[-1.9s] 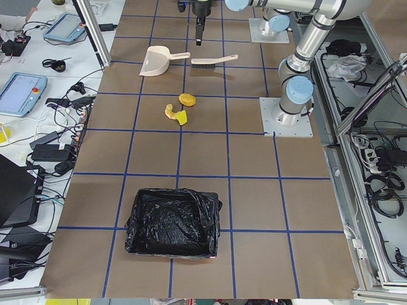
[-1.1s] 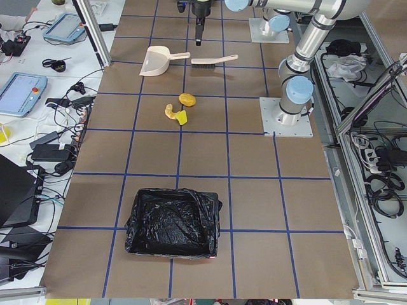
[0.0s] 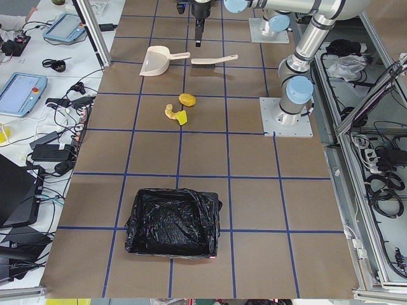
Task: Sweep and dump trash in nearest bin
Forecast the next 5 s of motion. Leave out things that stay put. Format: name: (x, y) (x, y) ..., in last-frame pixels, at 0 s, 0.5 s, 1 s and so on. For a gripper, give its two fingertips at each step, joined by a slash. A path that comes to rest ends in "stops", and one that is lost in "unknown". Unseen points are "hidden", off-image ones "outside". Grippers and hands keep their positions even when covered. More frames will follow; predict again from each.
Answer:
robot's left gripper: (198, 47)/(200, 35) (197, 48)/(199, 36) (193, 50)/(194, 37) (180, 55)/(181, 42) (172, 50)/(174, 38) (168, 52)/(171, 41) (173, 59)/(176, 48) (177, 61)/(179, 51) (182, 60)/(184, 53) (183, 59)/(184, 56) (179, 60)/(181, 56)
robot's right gripper: outside outside outside outside outside (211, 7)/outside (221, 31)/(221, 22) (225, 55)/(225, 45) (228, 62)/(227, 53) (228, 61)/(227, 56) (227, 59)/(227, 57)

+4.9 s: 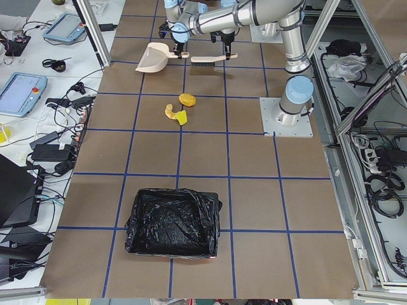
beige dustpan: (156, 57) (153, 60) (153, 68) (156, 82) (164, 107) (170, 127) (172, 134) (174, 140) stops
beige hand brush with black bristles: (211, 60) (208, 54) (206, 52) (204, 53) (202, 60) (200, 69) (198, 77) (196, 86) (194, 93) (192, 100) (191, 105)
robot's left gripper: (180, 59)/(182, 55) (177, 63)/(180, 60) (175, 71)/(179, 68) (173, 92)/(179, 89) (174, 124)/(182, 122) (169, 154)/(177, 153) (166, 164)/(174, 164) (165, 164)/(172, 164) (166, 164)/(173, 164) (168, 164)/(175, 164) (170, 162)/(177, 162)
robot's right gripper: (227, 60)/(227, 57) (225, 57)/(226, 55) (221, 55)/(223, 53) (218, 58)/(221, 56) (214, 67)/(217, 65) (212, 77)/(215, 74) (213, 85)/(215, 82) (209, 93)/(212, 90) (207, 99)/(209, 96) (205, 104)/(206, 100) (204, 109)/(204, 106)

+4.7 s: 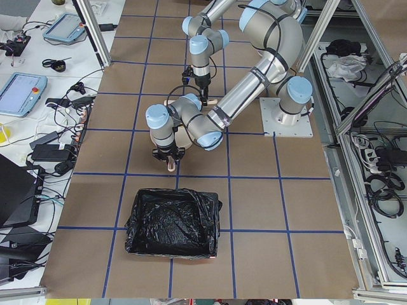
beige dustpan: (173, 139) (172, 138) (172, 138) (171, 137) (171, 137) (171, 137) (171, 137) (170, 138) (169, 138) (171, 135) (174, 149)
beige hand brush with black bristles: (191, 104) (191, 106) (192, 109) (193, 112) (187, 104) (184, 109) (182, 114) (185, 106) (190, 95) (195, 73) (199, 66)
golden oval bread roll: hidden hidden hidden (181, 139) (181, 139) (181, 139) (181, 138) (180, 138) (181, 137) (183, 134) (189, 149)
curved bread piece: hidden hidden hidden hidden hidden hidden hidden hidden (158, 134) (158, 130) (161, 144)
yellow sponge piece: hidden hidden hidden hidden hidden hidden hidden hidden hidden (162, 135) (166, 151)
robot's left gripper: (169, 163)/(176, 163) (170, 162)/(177, 161) (170, 162)/(177, 161) (170, 162)/(177, 161) (169, 162)/(176, 162) (169, 162)/(176, 162) (169, 162)/(176, 161) (169, 162)/(176, 161) (167, 160)/(174, 160) (169, 159)/(177, 158) (177, 172)/(185, 172)
robot's right gripper: (205, 105)/(205, 102) (205, 112)/(205, 110) (208, 119)/(208, 116) (208, 116)/(208, 114) (204, 109)/(206, 106) (200, 116)/(202, 113) (201, 120)/(201, 118) (202, 113)/(202, 111) (204, 96)/(205, 93) (213, 75)/(213, 72) (220, 59)/(220, 57)

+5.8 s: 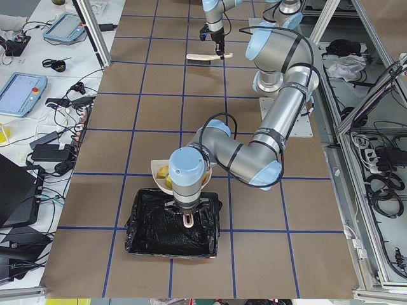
beige dustpan: (181, 179) (167, 206) (152, 233) (140, 254) (134, 246) (131, 217) (127, 187) (123, 157) (123, 123) (122, 90) (127, 63)
golden oval bread roll: (198, 179) (185, 201) (172, 223) (162, 240) hidden hidden hidden (172, 236) stops
curved bread piece: (167, 172) (159, 191) (152, 211) (146, 226) hidden hidden hidden (165, 210) stops
yellow sponge piece: (173, 182) (165, 204) (157, 227) (151, 245) hidden hidden hidden (159, 244) stops
robot's left gripper: (183, 214)/(192, 212) (182, 251)/(193, 250) (169, 286)/(180, 285) (147, 295)/(160, 295) (145, 274)/(158, 275) (147, 260)/(160, 262) (147, 235)/(159, 235) (138, 190)/(149, 188) (140, 143)/(149, 140) (149, 103)/(156, 98) (158, 67)/(161, 62)
robot's right gripper: (222, 59)/(223, 56) (222, 60)/(223, 57) (223, 60)/(223, 58) (221, 62)/(222, 55) (211, 53)/(213, 45) (208, 28)/(210, 20) (210, 0)/outside outside outside outside outside

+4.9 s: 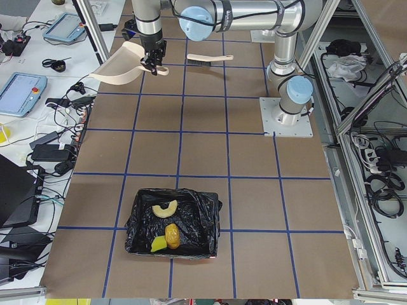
beige dustpan: (122, 66) (140, 54) (150, 46) (148, 47) (151, 50) (155, 54) (158, 57) stops
robot's left gripper: (155, 76)/(159, 71) (168, 52)/(171, 47) (180, 42)/(182, 37) (174, 47)/(176, 42) (174, 52)/(175, 48) (178, 52)/(179, 48) (182, 54)/(182, 50) (181, 54)/(182, 51) (180, 56)/(180, 52) (179, 57)/(180, 50) (178, 52)/(179, 41)

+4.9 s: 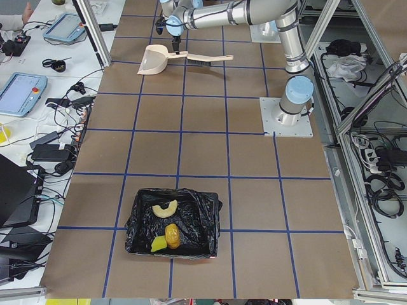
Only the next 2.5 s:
robot's left gripper: (178, 54)/(179, 44) (177, 49)/(178, 37) (180, 48)/(181, 37) (191, 43)/(192, 31) (194, 38)/(195, 25) (194, 40)/(195, 27)

